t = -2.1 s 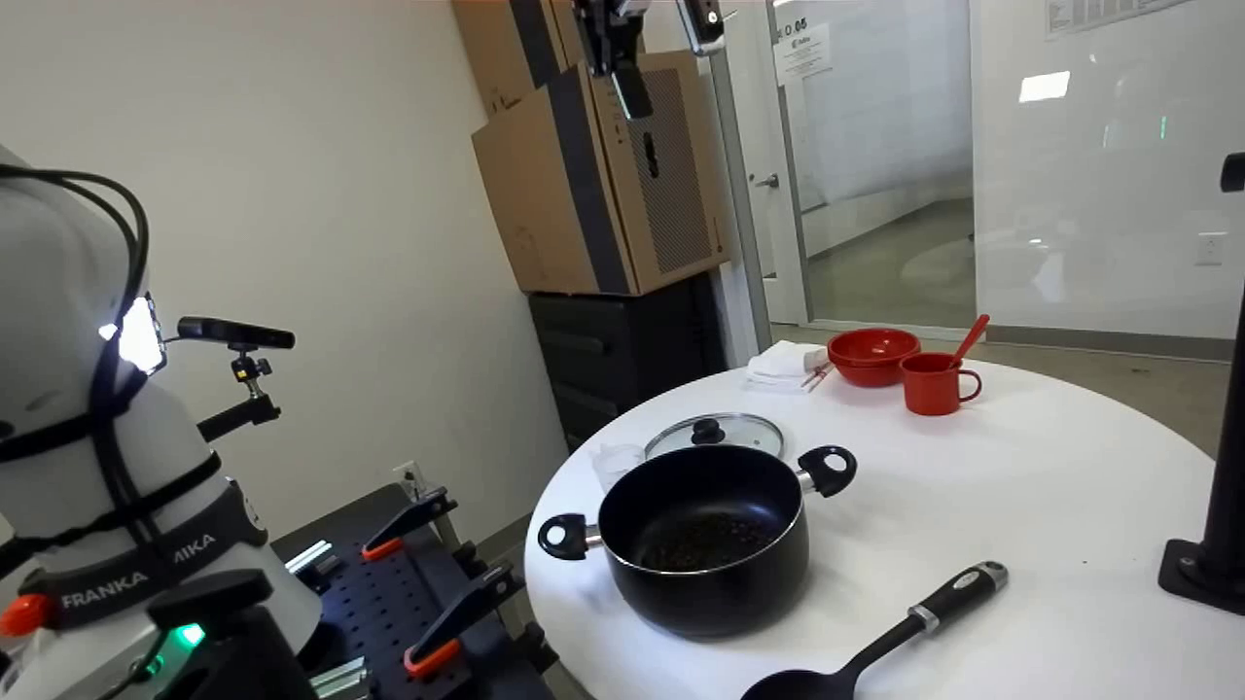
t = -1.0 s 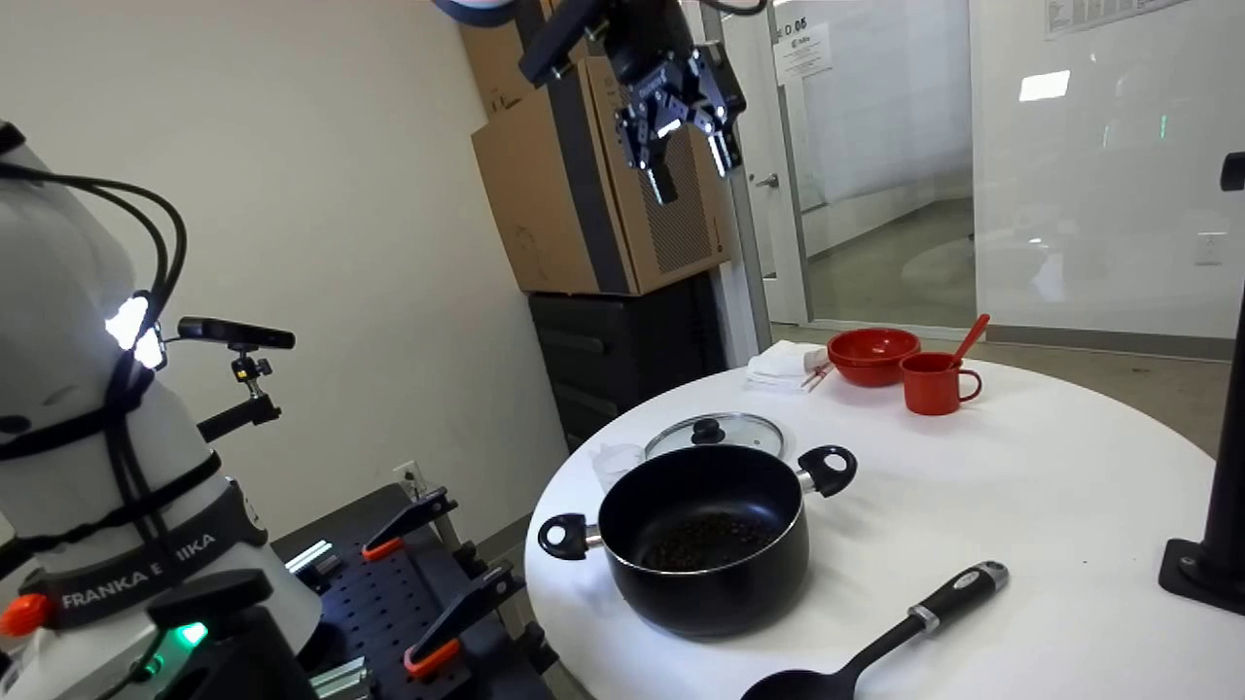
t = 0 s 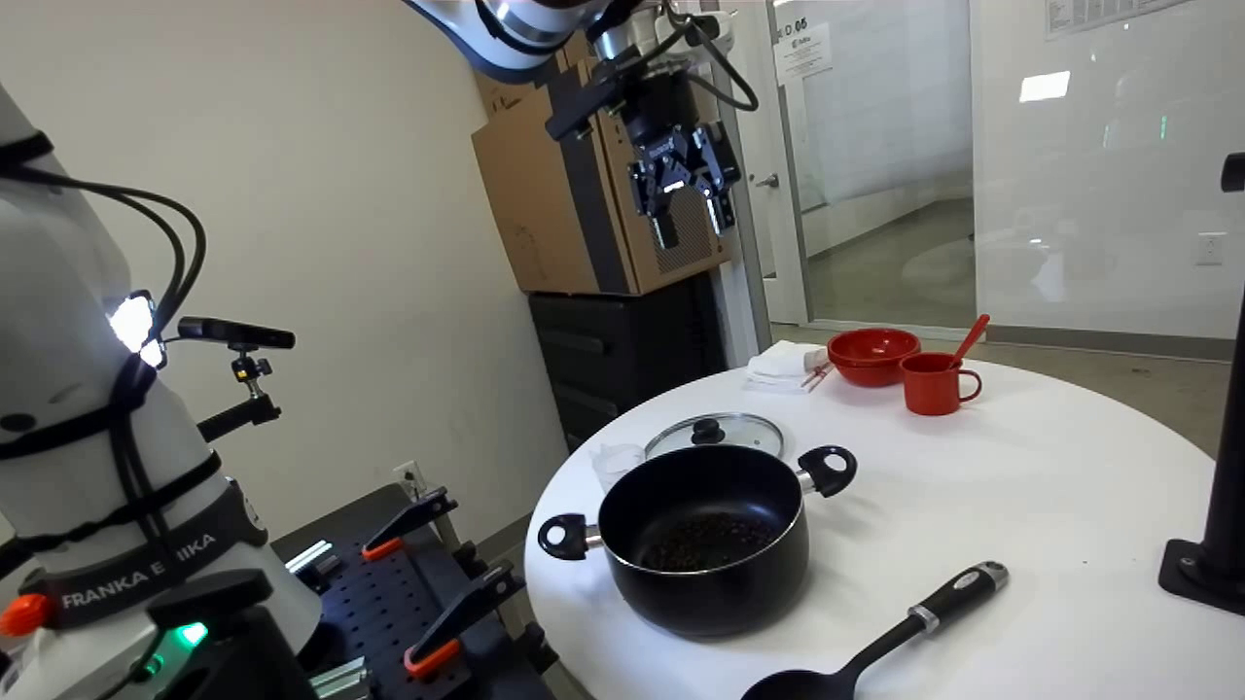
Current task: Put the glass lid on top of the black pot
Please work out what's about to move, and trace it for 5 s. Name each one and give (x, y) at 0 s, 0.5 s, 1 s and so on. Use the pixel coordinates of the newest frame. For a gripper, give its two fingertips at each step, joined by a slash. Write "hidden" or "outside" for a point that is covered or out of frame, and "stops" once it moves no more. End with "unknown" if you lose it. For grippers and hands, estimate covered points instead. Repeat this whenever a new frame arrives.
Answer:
gripper: (729, 233)/(678, 247) (726, 251)/(677, 260) (710, 287)/(663, 292) (714, 322)/(668, 324) (710, 343)/(665, 344) (714, 342)/(668, 343) (723, 349)/(681, 349) (730, 378)/(690, 377) (746, 406)/(705, 405) (735, 412)/(696, 411) (734, 423)/(698, 422)

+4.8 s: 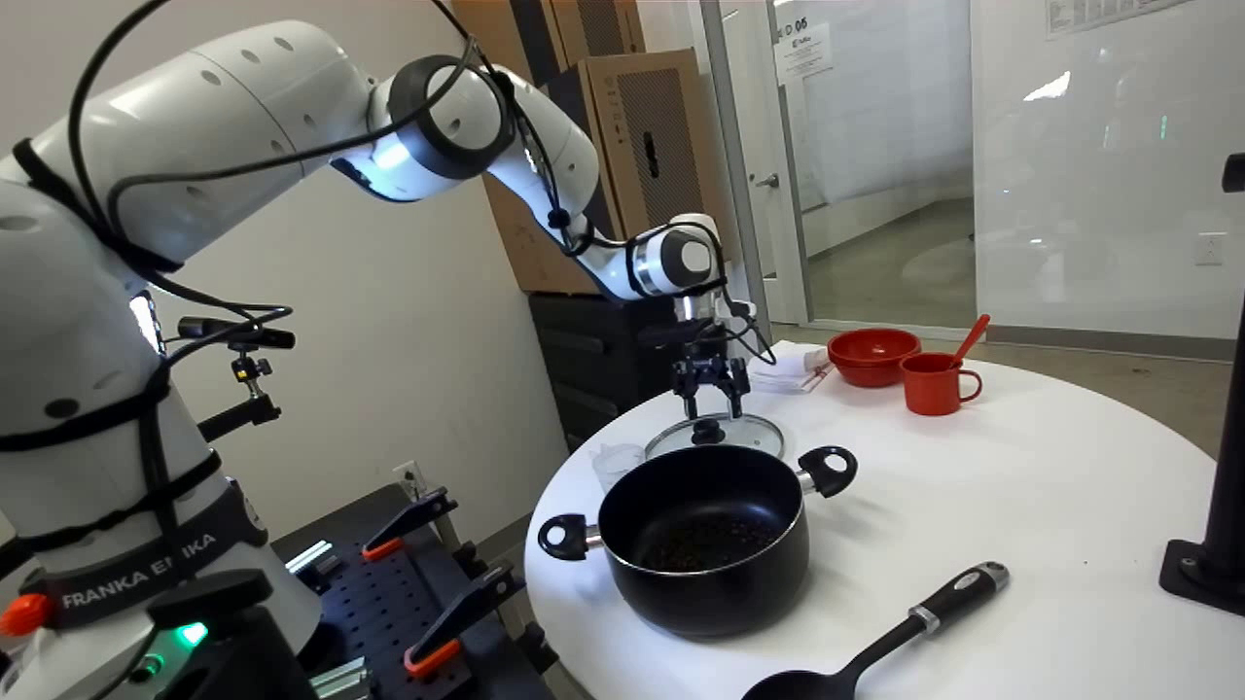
glass lid: (714, 443) (702, 446) (690, 449) (692, 419) (699, 372) (705, 329) (708, 325) (695, 369) (696, 400) (698, 428) (688, 448)
gripper: (735, 419)/(696, 418) (722, 429)/(698, 428) (700, 432)/(679, 431) (698, 400)/(679, 399) (706, 352)/(687, 353) (708, 289)/(689, 293) (713, 297)/(694, 301) (699, 339)/(680, 342) (687, 373)/(669, 372) (699, 397)/(683, 393) (689, 419)/(675, 411)

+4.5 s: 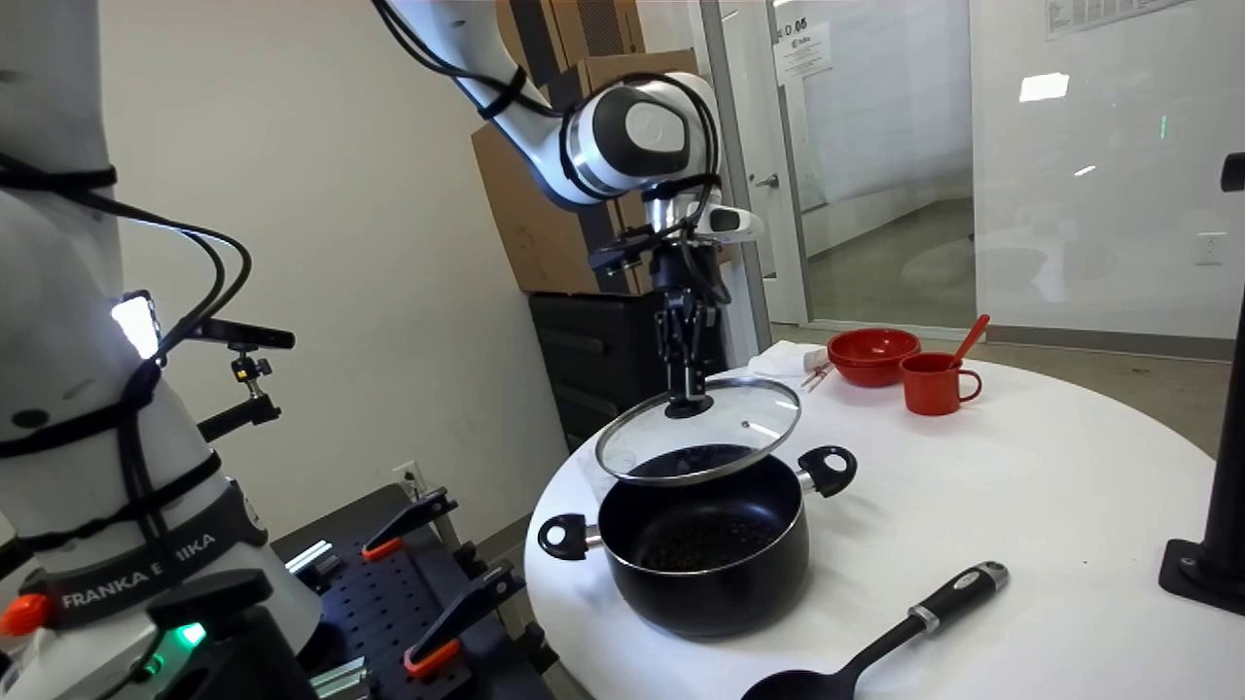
glass lid: (698, 430) (687, 450) (687, 471) (691, 485) (700, 500) stops
gripper: (699, 398)/(683, 394) (689, 419)/(675, 412) (688, 440)/(675, 431) (690, 456)/(678, 445) (703, 467)/(690, 456) (707, 470)/(694, 459) (697, 468)/(685, 456) (694, 469)/(682, 457) (700, 475)/(684, 457) (709, 431)/(680, 413) (676, 343)/(639, 341)

